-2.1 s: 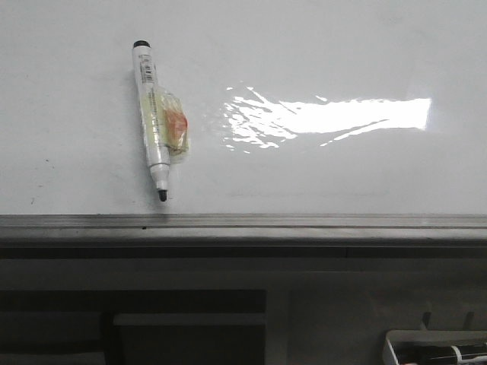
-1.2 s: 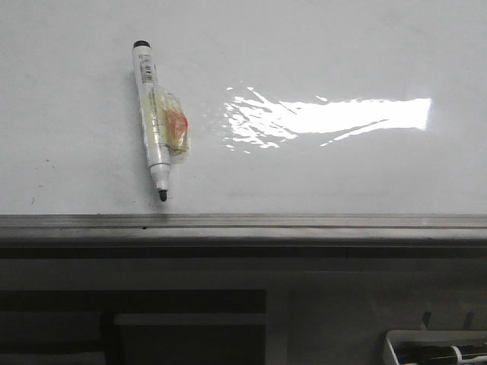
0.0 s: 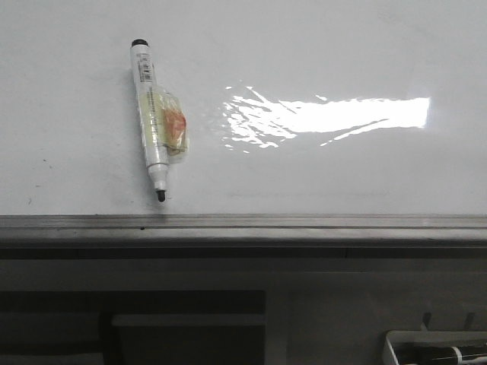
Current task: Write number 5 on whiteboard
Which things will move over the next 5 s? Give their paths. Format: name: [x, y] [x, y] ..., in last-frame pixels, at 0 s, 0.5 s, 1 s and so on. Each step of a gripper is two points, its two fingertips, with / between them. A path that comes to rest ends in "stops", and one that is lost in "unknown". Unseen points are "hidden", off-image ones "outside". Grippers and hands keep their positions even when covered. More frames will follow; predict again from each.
white marker with taped red magnet: [155, 120] [158, 120] [158, 120] [170, 101] [203, 52] [301, 69] [339, 63] [330, 76] [323, 53] [317, 9] [314, 27]
left gripper: outside outside [74, 97]/[45, 121] [173, 135]/[129, 148] [197, 127]/[170, 120] [214, 166]/[199, 120] [228, 166]/[215, 110] [221, 176]/[210, 120] outside outside outside
right gripper: outside outside outside outside outside outside [397, 23]/[415, 4] [308, 76]/[323, 52] [289, 59]/[301, 42] [294, 10]/[303, 7] [290, 24]/[302, 21]

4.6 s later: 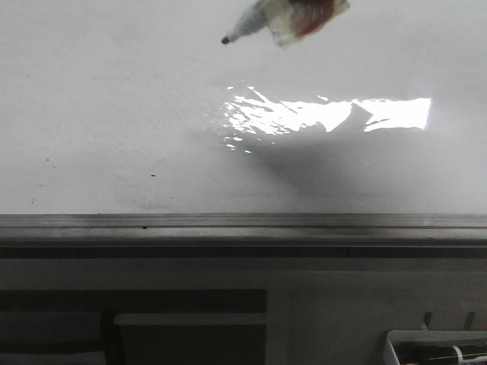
white marker with taped red magnet: [316, 0] [314, 33] [312, 67] [312, 101] [315, 101] [320, 78] [320, 63] [314, 65] [324, 71] [346, 70] [361, 53]
right gripper: [295, 0]/[303, 0] [288, 30]/[302, 27] [282, 61]/[301, 53] [280, 93]/[300, 85] [282, 92]/[301, 84] [286, 69]/[305, 62] [287, 54]/[306, 47] [284, 57]/[303, 50] [294, 62]/[313, 55] [318, 61]/[337, 53] [342, 60]/[361, 52]

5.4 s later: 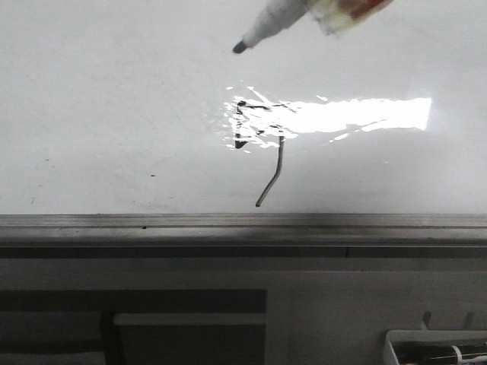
white marker with taped red magnet: [339, 0] [266, 31] [266, 34] [250, 69] [179, 104] [165, 106] [163, 100] [152, 92] [165, 109] stops
left gripper: outside [195, 143]/[167, 68] [219, 146]/[191, 86] [219, 177]/[191, 126] [187, 171]/[166, 169] [198, 116]/[191, 162] [208, 120]/[191, 155] [202, 103]/[182, 145] [205, 98]/[186, 142] [189, 95]/[116, 134] outside
right gripper: outside [232, 27]/[247, 0] [236, 27]/[251, 0] [243, 42]/[255, 11] outside outside outside outside outside outside outside

